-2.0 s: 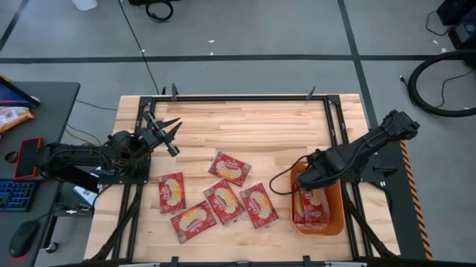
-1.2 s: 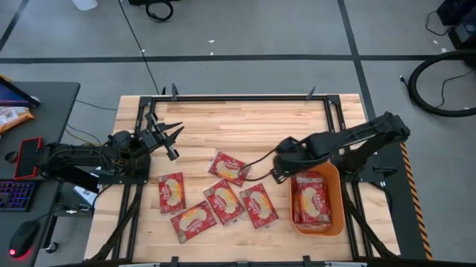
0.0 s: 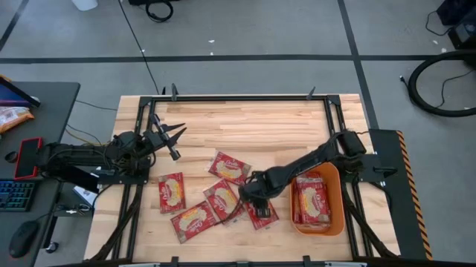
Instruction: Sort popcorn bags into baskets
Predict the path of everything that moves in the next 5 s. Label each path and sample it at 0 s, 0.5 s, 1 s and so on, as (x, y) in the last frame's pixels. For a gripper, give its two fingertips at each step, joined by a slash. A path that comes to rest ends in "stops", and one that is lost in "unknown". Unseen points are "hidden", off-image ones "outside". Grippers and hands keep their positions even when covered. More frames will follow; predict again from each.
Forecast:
red popcorn bag: (259, 205) (269, 171) (273, 154) (273, 154) (273, 154) (274, 153) (276, 152) (286, 163) (294, 179) (301, 195) (305, 204)
robot's right gripper: (255, 204)/(254, 196) (263, 169)/(263, 162) (269, 148)/(270, 141) (257, 155)/(262, 148) (260, 159)/(266, 153) (265, 160)/(266, 158) (267, 156)/(267, 155) (267, 164)/(268, 163) (287, 183)/(287, 183) (306, 196)/(307, 195) (295, 191)/(301, 188)

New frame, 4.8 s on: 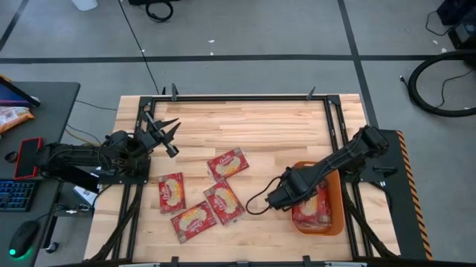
red popcorn bag: (224, 202) (224, 202) (224, 202) (226, 197) (238, 176) (250, 158) (259, 151) (259, 150) (266, 152) stops
red popcorn bag: (228, 164) (228, 164) (228, 164) (227, 161) (227, 148) (226, 139) stops
robot's right gripper: (302, 198)/(307, 195) (274, 181)/(279, 176) (242, 186)/(243, 180) (228, 200)/(228, 194) (235, 178)/(235, 173) (260, 149)/(261, 144) (247, 156)/(249, 149) (254, 158)/(259, 152) (268, 158)/(265, 152) (260, 159)/(262, 152) (262, 164)/(265, 153)

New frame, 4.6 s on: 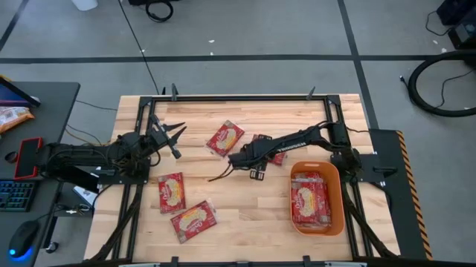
red popcorn bag: (268, 151) (268, 150) (268, 150) (267, 153) (267, 161) (277, 175) (298, 190) (306, 196) stops
robot's left gripper: (185, 123)/(187, 126) (185, 123)/(187, 126) (185, 123)/(187, 126) (185, 123)/(187, 126) (185, 123)/(187, 126) (184, 120)/(186, 123) (180, 116)/(182, 119) (176, 113)/(179, 116) (177, 114)/(180, 117) (183, 119)/(185, 122) (187, 125)/(189, 128)
robot's right gripper: (260, 161)/(262, 153) (263, 163)/(266, 152) (265, 159)/(265, 158) (265, 157)/(265, 157) (262, 165)/(262, 165) (278, 178)/(278, 178) (301, 195)/(301, 195) (307, 194)/(308, 194) (289, 190)/(294, 186) (255, 171)/(258, 164) (241, 161)/(241, 154)

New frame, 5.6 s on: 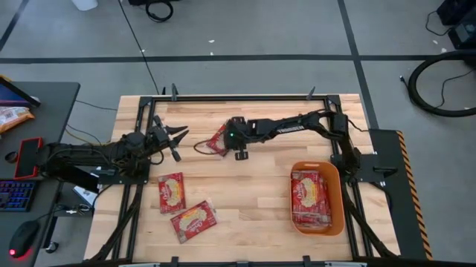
red popcorn bag: (225, 138) (225, 139) (227, 142) (237, 157) stops
robot's right gripper: (231, 144)/(230, 138) (230, 149)/(229, 143) (232, 155)/(232, 149) (241, 169)/(241, 163) (245, 167)/(243, 161) stops

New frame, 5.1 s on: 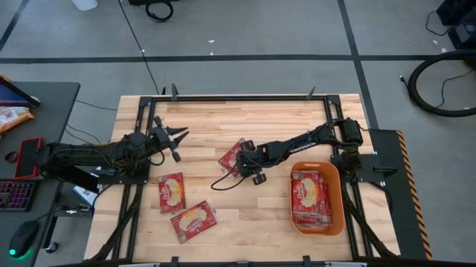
red popcorn bag: (237, 157) (237, 157) (237, 157) (238, 156) (240, 155) (245, 153) (245, 155) (246, 155) (246, 152) stops
robot's right gripper: (246, 167)/(244, 161) (245, 167)/(243, 161) (245, 169)/(243, 163) (244, 166)/(242, 159) (246, 164)/(246, 163) (248, 152)/(248, 152) (246, 164)/(246, 160) (240, 172)/(240, 162) (240, 169)/(240, 167) (240, 161)/(240, 161) (232, 169)/(232, 164)

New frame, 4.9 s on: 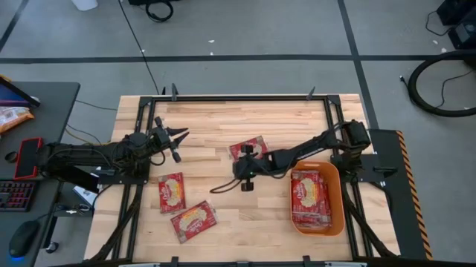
red popcorn bag: (248, 150) (248, 150) (247, 151) (246, 151) (249, 149) (272, 158) (298, 167) (304, 181) (304, 195) (305, 199) (306, 202)
robot's right gripper: (233, 168)/(233, 164) (231, 166)/(233, 154) (232, 167)/(234, 160) (235, 164)/(235, 164) (242, 149)/(242, 149) (256, 161)/(256, 161) (298, 175)/(298, 175) (299, 184)/(299, 184) (310, 212)/(311, 212) (314, 217)/(317, 216) (285, 201)/(286, 200)

